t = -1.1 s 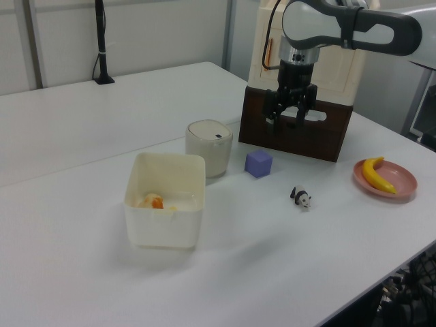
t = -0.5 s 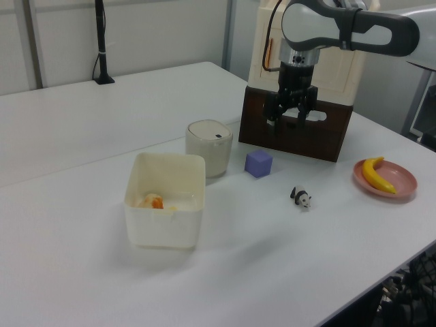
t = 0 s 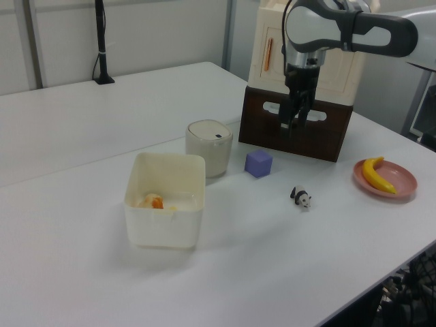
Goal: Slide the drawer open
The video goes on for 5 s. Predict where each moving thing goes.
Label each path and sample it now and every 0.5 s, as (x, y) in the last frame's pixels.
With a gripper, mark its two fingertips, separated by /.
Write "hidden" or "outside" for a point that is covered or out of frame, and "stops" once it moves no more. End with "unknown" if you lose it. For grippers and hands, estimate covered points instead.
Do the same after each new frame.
dark brown drawer with white handle: (298, 108) (298, 108) (298, 108) (298, 108) (298, 108) (298, 108) (297, 110) (295, 116) (293, 121) (291, 124) (291, 125)
gripper: (300, 125)/(285, 135) (294, 107)/(282, 123) (295, 104)/(284, 123) (297, 112)/(284, 129) (300, 110)/(285, 127) (298, 115)/(284, 131) (297, 123)/(284, 136) (292, 130)/(280, 143) (284, 133)/(273, 146) (281, 137)/(269, 150) (278, 117)/(264, 132)

